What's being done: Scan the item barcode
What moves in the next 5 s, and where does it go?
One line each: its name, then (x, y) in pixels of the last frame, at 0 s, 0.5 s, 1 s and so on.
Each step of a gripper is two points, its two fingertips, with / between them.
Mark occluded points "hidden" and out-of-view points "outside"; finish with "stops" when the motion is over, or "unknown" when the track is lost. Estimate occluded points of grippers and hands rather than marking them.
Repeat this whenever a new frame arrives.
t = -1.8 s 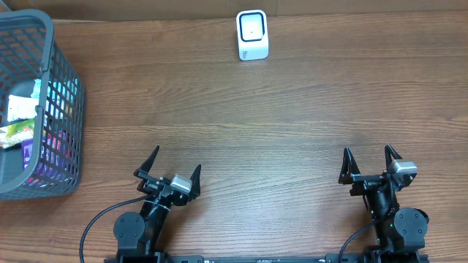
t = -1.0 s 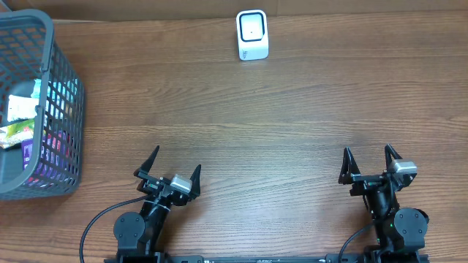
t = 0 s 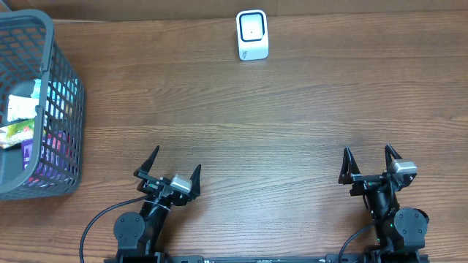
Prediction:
left gripper: (159, 145)/(200, 164) (159, 145)/(200, 164) (159, 145)/(200, 164) (159, 145)/(200, 164) (159, 145)/(200, 164) (159, 145)/(200, 164) (159, 145)/(200, 164) (158, 145)/(202, 163) (135, 107)/(192, 123) (118, 70)/(184, 84) (98, 51)/(156, 66)
right gripper: (347, 148)/(388, 144) (347, 148)/(388, 144) (347, 148)/(388, 144) (347, 148)/(388, 144) (347, 148)/(388, 144) (347, 148)/(388, 144) (347, 148)/(388, 144) (349, 145)/(390, 142) (360, 128)/(406, 126) (365, 109)/(415, 109) (346, 92)/(395, 91)

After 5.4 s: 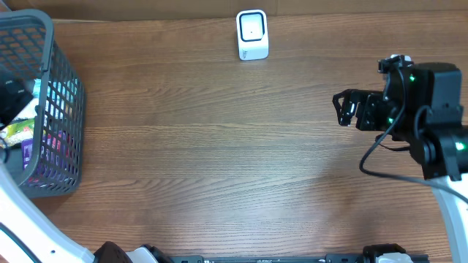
purple packet: (46, 156) (46, 156) (46, 156) (46, 156) (46, 156) (12, 90) (145, 60) (270, 116) (305, 139) stops
left gripper: (0, 73)/(32, 95) (0, 91)/(15, 107) (5, 116)/(25, 134) (11, 135)/(31, 150) (22, 142)/(31, 150) (4, 82)/(15, 91) (135, 51)/(143, 64) (257, 92)/(265, 102) (269, 79)/(294, 88) (37, 28)/(69, 43) (4, 75)/(24, 84)
right gripper: (334, 96)/(382, 95) (329, 96)/(376, 94) (329, 96)/(376, 94) (329, 97)/(376, 95) (329, 99)/(376, 96) (329, 99)/(376, 96) (329, 102)/(376, 99) (347, 94)/(389, 94) (357, 96)/(399, 99) stops

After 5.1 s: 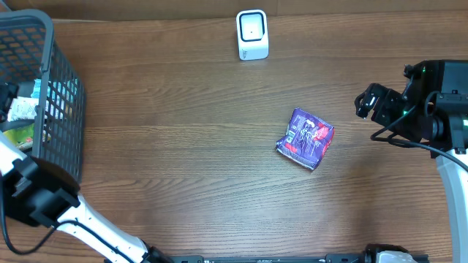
green pouch: (22, 137) hidden hidden hidden hidden (145, 45) (196, 81) (240, 120) (241, 129) stops
left gripper: (0, 82)/(18, 89) (6, 97)/(21, 109) (12, 113)/(24, 129) (17, 124)/(26, 141) (8, 100)/(12, 110) (79, 62)/(86, 70) (194, 86)/(206, 91) (231, 125)/(251, 129) (180, 102)/(213, 109) (54, 20)/(89, 35) (4, 60)/(12, 73)

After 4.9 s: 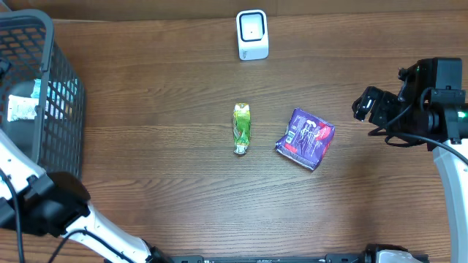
white tube with gold cap: (39, 109) (39, 109) (37, 108) (35, 108) (89, 114) (156, 122) (223, 130) (224, 134) stops
left gripper: (0, 55)/(9, 66) (26, 95)/(32, 118) (26, 97)/(32, 115) (26, 99)/(31, 112) (80, 109)/(88, 118) (148, 122)/(159, 127) (215, 134)/(230, 136) (186, 86)/(221, 85) (0, 18)/(26, 31) (11, 58)/(37, 70) (37, 75)/(48, 97)

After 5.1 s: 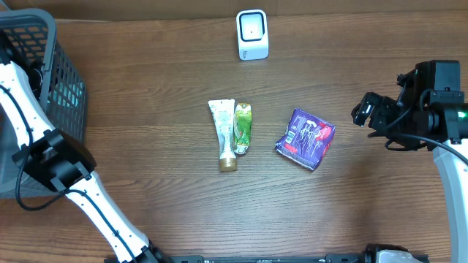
teal packet: (59, 95) (60, 97) (56, 101) (55, 107) (55, 113) stops
left gripper: (42, 79)/(50, 102) (44, 83)/(50, 97) (40, 88)/(45, 98) (25, 76)/(29, 84) (0, 53)/(4, 58) (9, 62)/(20, 71) (17, 72)/(35, 84) (9, 73)/(29, 84) (7, 72)/(27, 82) (18, 69)/(39, 79) (33, 94)/(42, 110)

